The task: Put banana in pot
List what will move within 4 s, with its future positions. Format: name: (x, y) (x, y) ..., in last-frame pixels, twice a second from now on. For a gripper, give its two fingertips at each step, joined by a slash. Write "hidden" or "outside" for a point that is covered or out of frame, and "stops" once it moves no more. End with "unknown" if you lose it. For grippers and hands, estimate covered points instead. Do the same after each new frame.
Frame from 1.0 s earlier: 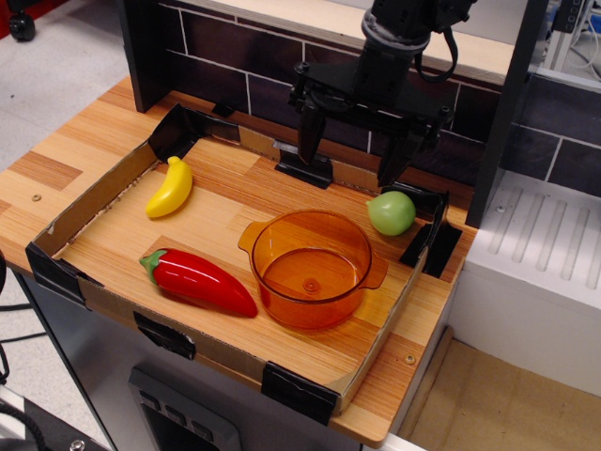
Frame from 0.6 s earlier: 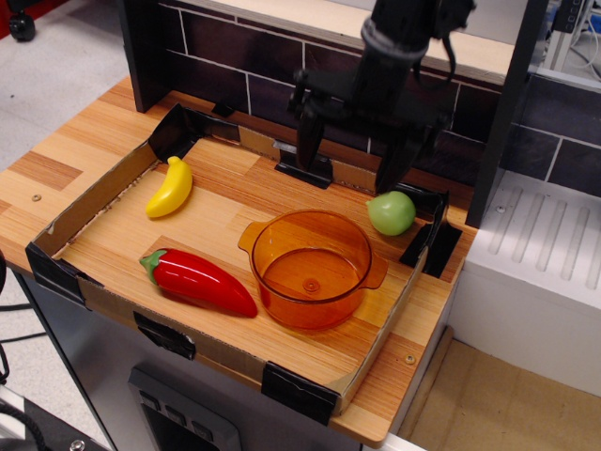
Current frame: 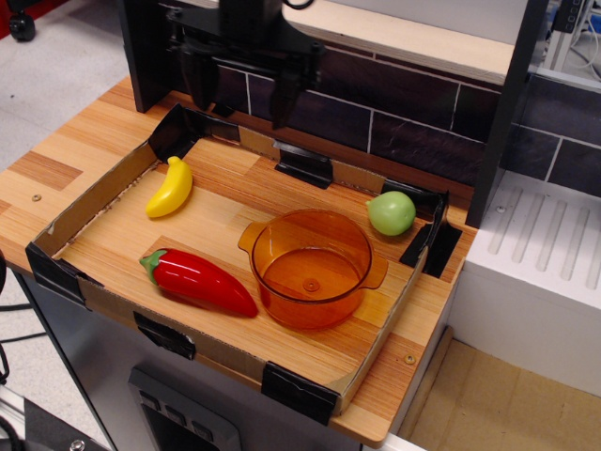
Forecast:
yellow toy banana: (173, 191) (173, 191) (173, 191) (172, 191) (175, 177) (229, 167) (314, 176) (306, 223) (302, 266)
black robot gripper: (201, 110)/(277, 128) (147, 142)/(216, 160) (145, 177)/(209, 194) (152, 192)/(201, 206) (162, 179)/(200, 189) (216, 170)/(256, 180) (300, 179)/(344, 190) (289, 219)/(339, 236) (285, 232)/(360, 255)

